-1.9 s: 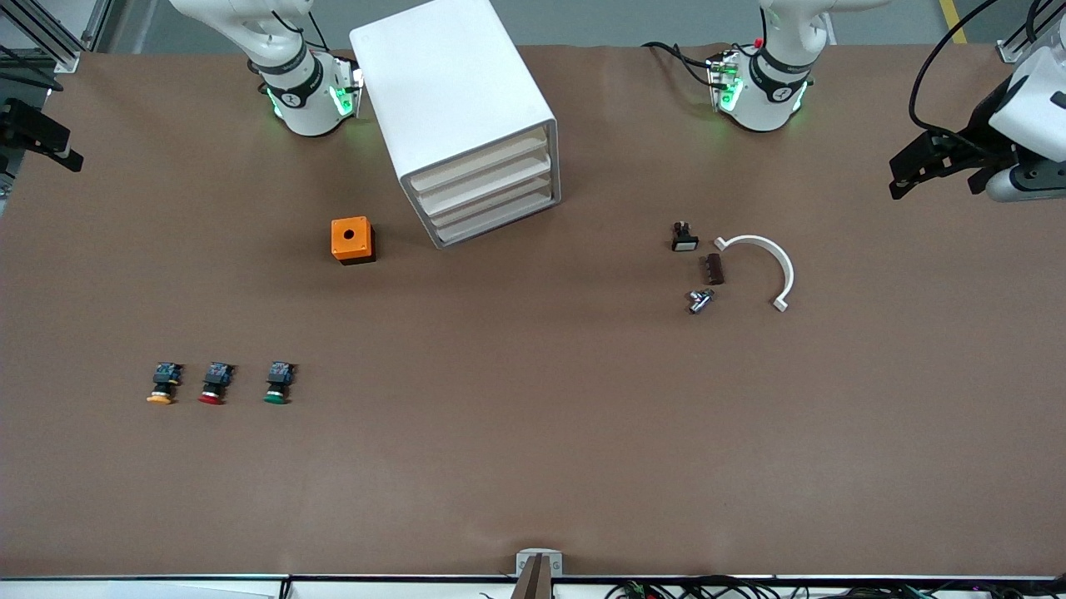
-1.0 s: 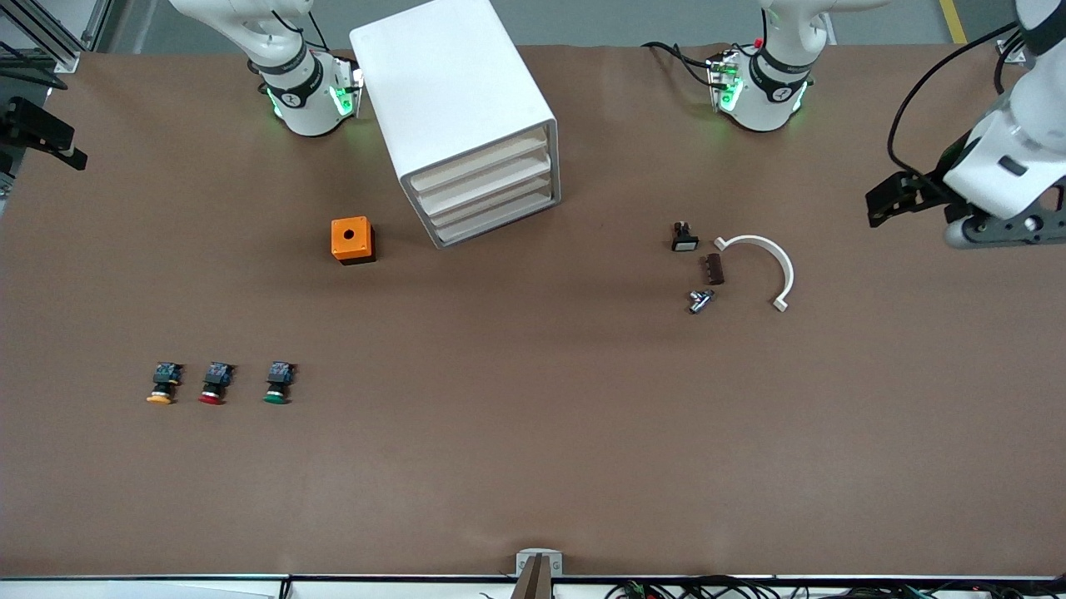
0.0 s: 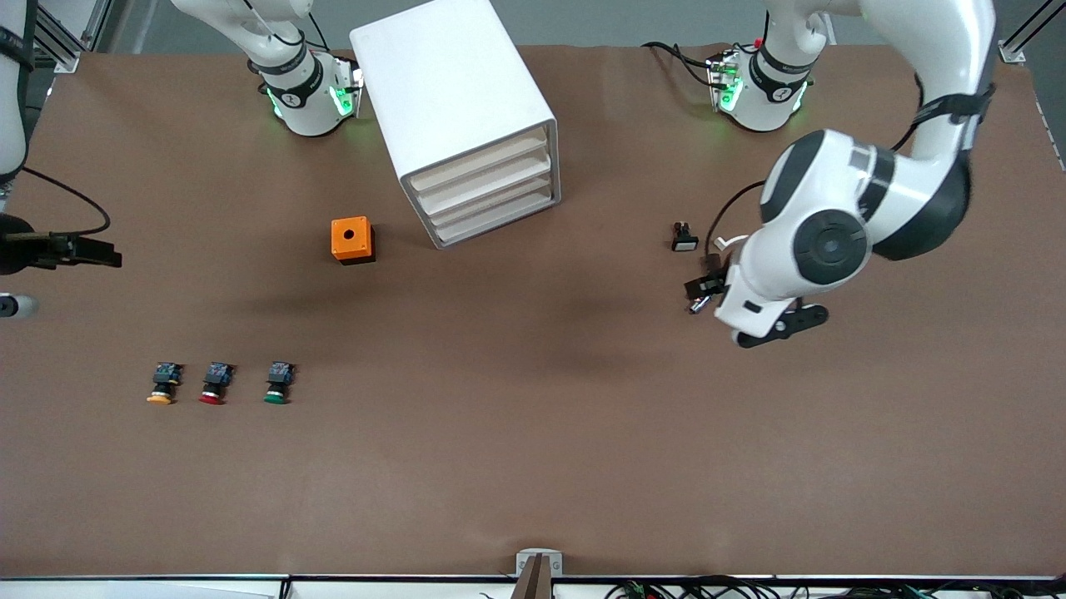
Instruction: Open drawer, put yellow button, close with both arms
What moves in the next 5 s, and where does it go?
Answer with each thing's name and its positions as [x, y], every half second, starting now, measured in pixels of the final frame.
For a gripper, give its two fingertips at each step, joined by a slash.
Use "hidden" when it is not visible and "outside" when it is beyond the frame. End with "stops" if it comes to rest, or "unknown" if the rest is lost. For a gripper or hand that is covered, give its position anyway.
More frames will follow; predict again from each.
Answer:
yellow push button: [165, 383] [165, 383] [165, 383] [165, 383] [165, 383] [165, 383] [163, 382] [161, 381] [162, 353] [206, 287] [290, 253]
white cabinet drawer: [460, 107] [460, 107] [460, 107] [460, 107] [460, 107] [460, 107] [462, 112] [465, 120] [485, 163] [494, 186] [493, 188]
robot's left gripper: [699, 284]/[751, 264] [608, 271]/[643, 235] [555, 232]/[562, 186] [523, 207]/[515, 168] [503, 188]/[493, 164] [495, 176]/[486, 156] [487, 164]/[480, 148] [486, 164]/[484, 158] [519, 229]/[517, 223] [533, 253]/[530, 240] [570, 281]/[565, 241]
robot's right gripper: [56, 263]/[116, 261] [58, 310]/[111, 314] [113, 344]/[157, 351] [130, 364]/[173, 371] [143, 369]/[185, 373] [148, 369]/[190, 371] [163, 371]/[182, 372] [163, 371]/[181, 372] [156, 340]/[174, 346] [210, 265]/[226, 279] [338, 204]/[351, 221]

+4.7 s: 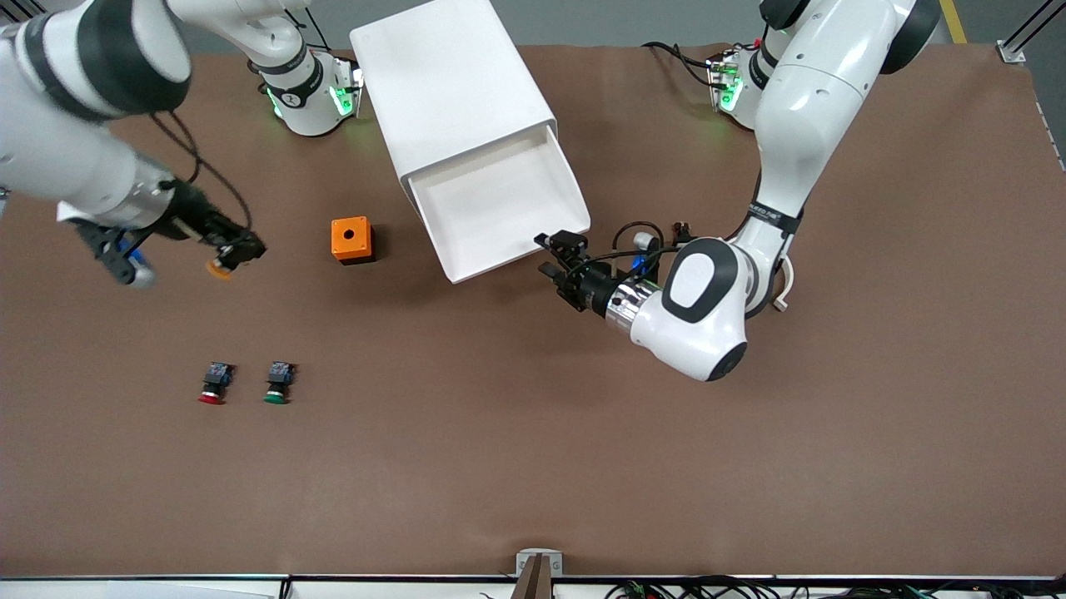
yellow push button: [230, 258] [325, 250] [420, 242] [496, 235] [502, 230] [507, 225] [511, 221] [507, 213] [493, 182] hidden hidden
white cabinet drawer: [493, 188] [493, 188] [493, 188] [493, 188] [493, 188] [493, 188] [493, 188] [490, 180] [477, 152] [463, 115] [460, 108]
robot's left gripper: [543, 262]/[538, 237] [592, 294]/[589, 253] [639, 315]/[642, 268] [668, 314]/[686, 265] [646, 299]/[675, 255] [615, 297]/[658, 268] [553, 287]/[602, 273] [516, 268]/[564, 257] [488, 233]/[534, 222] [467, 193]/[511, 178] [465, 189]/[506, 169]
robot's right gripper: [245, 236]/[260, 251] [380, 199]/[393, 216] [470, 209]/[481, 227] [509, 218]/[519, 235] [518, 205]/[532, 223] [500, 206]/[532, 239] [353, 255]/[399, 286] [160, 263]/[215, 280] [41, 242]/[99, 254] [3, 236]/[70, 249] [16, 229]/[83, 240]

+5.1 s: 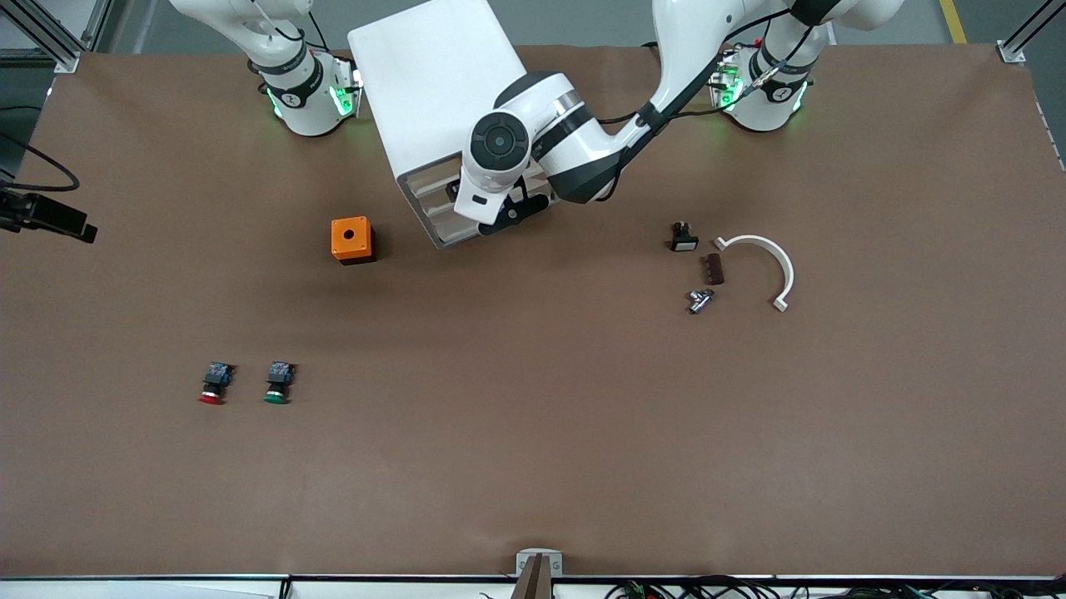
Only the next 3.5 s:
robot's left gripper: [465, 189]/[507, 168] [486, 220]/[526, 195] [592, 312]/[631, 278] [734, 342]/[781, 309] [837, 291]/[898, 263] [894, 215]/[971, 196] [916, 160]/[994, 148] [905, 151]/[981, 140]
robot's right gripper: [22, 225]/[90, 235] outside/[73, 198] [8, 167]/[81, 170] [14, 171]/[85, 172] [21, 168]/[91, 168] [12, 158]/[85, 157] stops

